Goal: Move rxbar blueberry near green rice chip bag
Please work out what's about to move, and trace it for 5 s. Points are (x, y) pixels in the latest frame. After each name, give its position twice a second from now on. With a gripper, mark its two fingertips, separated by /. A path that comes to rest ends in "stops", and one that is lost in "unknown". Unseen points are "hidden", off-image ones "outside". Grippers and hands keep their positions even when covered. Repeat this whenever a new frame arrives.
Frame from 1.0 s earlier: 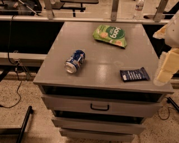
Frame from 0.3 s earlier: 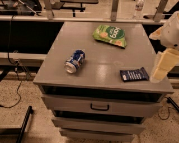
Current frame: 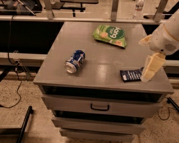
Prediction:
dark blue rxbar snack bar: (135, 75) (135, 75) (135, 75) (135, 75) (135, 75) (135, 73) (134, 63) (130, 52) (123, 46) (116, 47) (114, 48)
white gripper with yellow fingers: (144, 80)/(139, 43) (140, 82)/(134, 48) (140, 85)/(133, 54) (138, 84)/(133, 60) (136, 84)/(132, 67) (135, 78)/(133, 67) (133, 67)/(132, 58) (129, 56)/(128, 47) (122, 50)/(121, 41) (116, 51)/(116, 42) (116, 53)/(119, 39)

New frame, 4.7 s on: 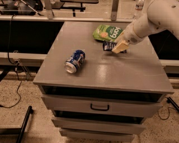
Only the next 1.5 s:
dark blue rxbar snack bar: (114, 47) (114, 49) (113, 50) (113, 52)
white gripper with yellow fingers: (114, 51)/(114, 42) (117, 54)/(121, 38) (121, 57)/(128, 33) (123, 59)/(133, 30)

